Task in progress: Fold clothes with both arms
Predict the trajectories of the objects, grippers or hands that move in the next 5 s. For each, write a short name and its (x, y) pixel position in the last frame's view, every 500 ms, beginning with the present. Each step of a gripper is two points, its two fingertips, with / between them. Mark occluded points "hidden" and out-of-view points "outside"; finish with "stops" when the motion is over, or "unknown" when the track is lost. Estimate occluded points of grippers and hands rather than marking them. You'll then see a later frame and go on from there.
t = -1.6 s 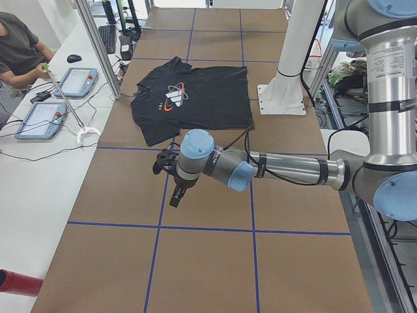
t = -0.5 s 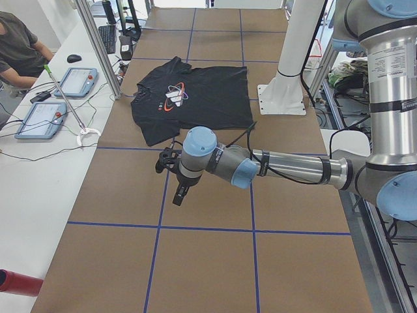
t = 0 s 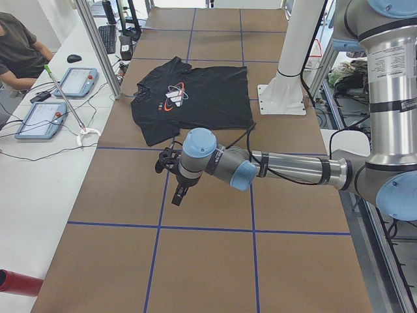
robot's left gripper: (177, 201)/(187, 181) (177, 200)/(187, 180) (176, 199)/(187, 179) (176, 199)/(186, 179) (176, 199)/(186, 179) (176, 198)/(185, 178) (175, 198)/(185, 178) (175, 196)/(185, 177) (174, 196)/(185, 176) (174, 195)/(184, 175) (174, 192)/(184, 173)
robot's right gripper: (213, 7)/(212, 2) (213, 8)/(213, 4) (214, 9)/(213, 4) (199, 17)/(201, 13) (182, 37)/(186, 33) (173, 46)/(178, 42) (174, 53)/(178, 49) (174, 58)/(177, 54) (175, 58)/(178, 55) (177, 57)/(177, 57) (174, 58)/(174, 58)

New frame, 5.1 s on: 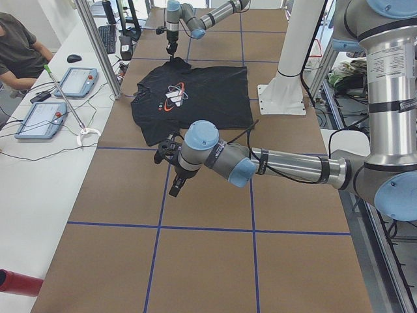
robot's left gripper: (174, 192)/(184, 172) (174, 190)/(184, 170) (174, 188)/(184, 169) (167, 176)/(177, 157) (155, 152)/(163, 135) (147, 148)/(155, 134) (148, 149)/(155, 138) (150, 146)/(154, 138) (149, 147)/(153, 139) stops
robot's right gripper: (173, 59)/(173, 59) (168, 71)/(168, 71) (169, 77)/(169, 77) (168, 78)/(170, 77) (174, 71)/(180, 68) (188, 59)/(193, 57) (192, 56)/(197, 54) stops

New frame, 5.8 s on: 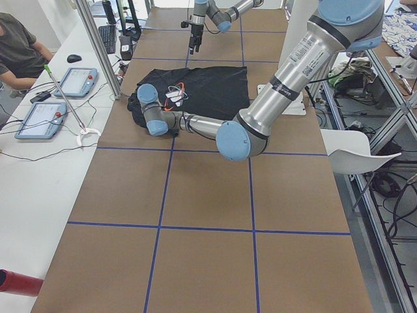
robot's left gripper: (154, 118)/(154, 118) (164, 97)/(164, 97) (161, 98)/(161, 98) (160, 98)/(160, 94) (167, 98)/(169, 84) (183, 102)/(185, 86) (185, 105)/(188, 88) (185, 103)/(188, 87) (187, 104)/(190, 88) (189, 106)/(191, 90) (190, 108)/(191, 91)
robot's right gripper: (192, 54)/(197, 52) (193, 54)/(198, 52) (193, 55)/(198, 52) (192, 55)/(198, 53) (197, 58)/(204, 55) (212, 62)/(220, 59) (232, 65)/(240, 62) (240, 67)/(247, 64) (244, 68)/(251, 65) (247, 68)/(250, 67) (248, 67)/(248, 67)

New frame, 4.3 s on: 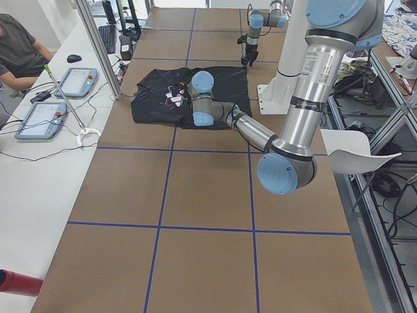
robot's left gripper: (188, 105)/(191, 89) (189, 107)/(191, 91) (197, 110)/(196, 93) (230, 118)/(224, 105) (255, 127)/(248, 116) (258, 132)/(252, 122) (257, 130)/(252, 122) (256, 129)/(250, 121) (253, 129)/(249, 121) (252, 130)/(248, 123) (251, 126)/(250, 125)

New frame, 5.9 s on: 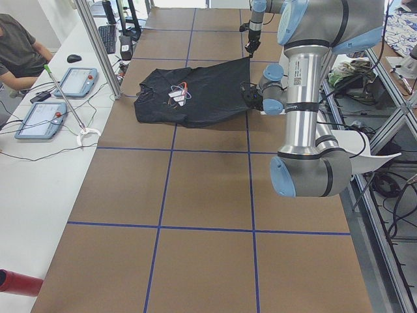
black printed T-shirt: (194, 94) (189, 95) (184, 96) (180, 96) (176, 96) (174, 96) (172, 96) stops
robot's left gripper: (253, 107)/(253, 107) (248, 93)/(248, 93) (215, 86)/(214, 86) (186, 91)/(186, 91) (167, 100)/(167, 100) (150, 110)/(150, 110) (146, 119)/(146, 119) (144, 124)/(144, 124) (144, 127)/(143, 124) (141, 129)/(138, 120) (141, 125)/(136, 110)
robot's right gripper: (251, 57)/(251, 57) (251, 50)/(251, 50) (226, 50)/(226, 50) (200, 46)/(200, 46) (180, 51)/(180, 51) (169, 57)/(169, 57) (164, 61)/(164, 61) (163, 62)/(163, 62) (159, 63)/(159, 63) (158, 63)/(158, 63) (156, 64)/(166, 63)

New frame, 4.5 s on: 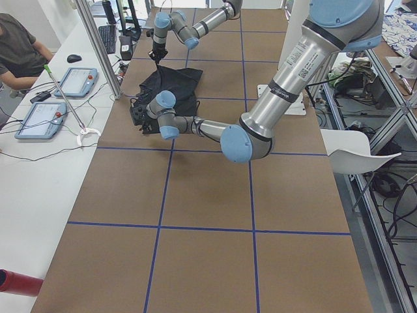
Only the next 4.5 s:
robot's left gripper: (141, 129)/(138, 120) (141, 125)/(136, 109) stops
robot's right gripper: (158, 63)/(158, 63) (156, 64)/(166, 63) (176, 62)/(186, 61) (193, 67)/(203, 66) (197, 70)/(206, 69) (199, 72)/(206, 71) (202, 71)/(202, 71) (210, 63)/(210, 63) (201, 66)/(204, 65) (193, 68)/(204, 67)

